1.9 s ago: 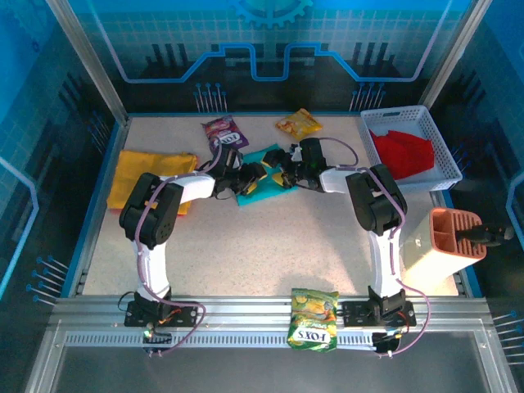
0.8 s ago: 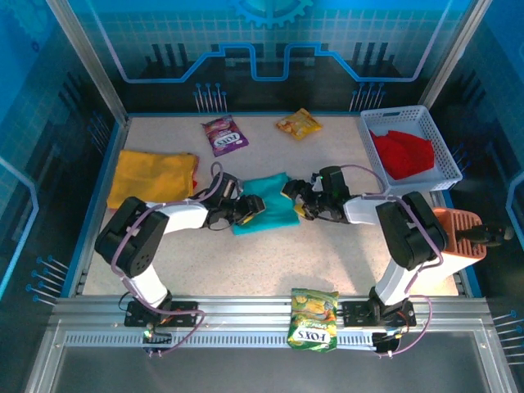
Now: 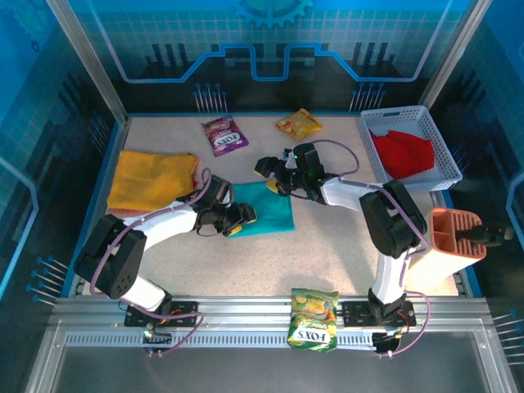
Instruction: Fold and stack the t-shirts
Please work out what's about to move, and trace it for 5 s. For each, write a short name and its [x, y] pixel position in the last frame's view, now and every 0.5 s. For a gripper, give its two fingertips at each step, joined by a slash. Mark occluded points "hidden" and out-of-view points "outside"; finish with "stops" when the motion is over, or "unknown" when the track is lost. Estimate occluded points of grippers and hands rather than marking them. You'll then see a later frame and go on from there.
folded teal t-shirt: [260, 208] [260, 208] [260, 208] [260, 208] [260, 208] [260, 208] [259, 207] [224, 192] [185, 172] [176, 167] [169, 169]
robot's left gripper: [241, 227]/[254, 219] [240, 230]/[253, 223] [216, 203]/[235, 195] [219, 213]/[236, 207] [231, 211]/[246, 207] [233, 211]/[241, 209] [234, 209]/[236, 209] [208, 185]/[210, 185] [177, 163]/[178, 163] [165, 156]/[167, 157] [159, 158]/[161, 159]
robot's right gripper: [255, 170]/[266, 183] [254, 178]/[264, 191] [253, 169]/[263, 182] [268, 173]/[278, 186] [274, 169]/[282, 183] [277, 172]/[285, 186] [289, 183]/[296, 199] stops

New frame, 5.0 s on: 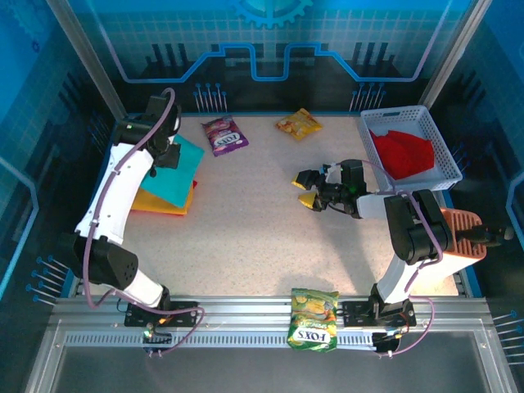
folded teal t-shirt: [169, 169] [165, 170] [163, 174] [161, 176] [159, 178] [156, 180] [155, 180] [153, 179] stops
robot's left gripper: [159, 158]/[161, 159] [156, 159]/[157, 160] [149, 162]/[151, 162] [141, 166]/[143, 166] [137, 169]/[139, 169] [112, 178]/[142, 176] [123, 170]/[152, 160] [127, 189]/[150, 176] [130, 191]/[150, 177] [131, 164]/[153, 151] [147, 190]/[168, 177]

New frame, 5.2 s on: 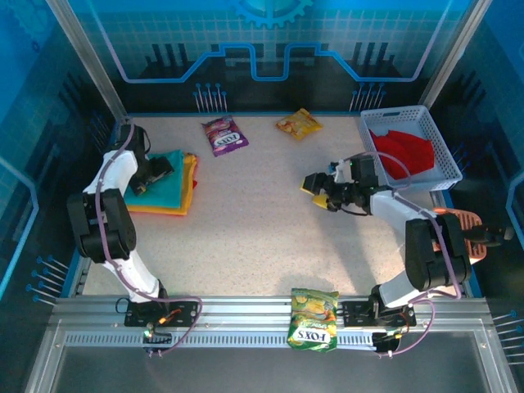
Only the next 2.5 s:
robot's left gripper: [146, 188]/[168, 175] [150, 183]/[175, 173] [155, 186]/[181, 179] [169, 185]/[196, 185] [166, 181]/[194, 180] [167, 182]/[194, 181]
robot's right gripper: [301, 187]/[312, 199] [338, 172]/[364, 177] [352, 199]/[382, 200] [345, 192]/[373, 189] [348, 188]/[376, 187] [342, 185]/[369, 183]

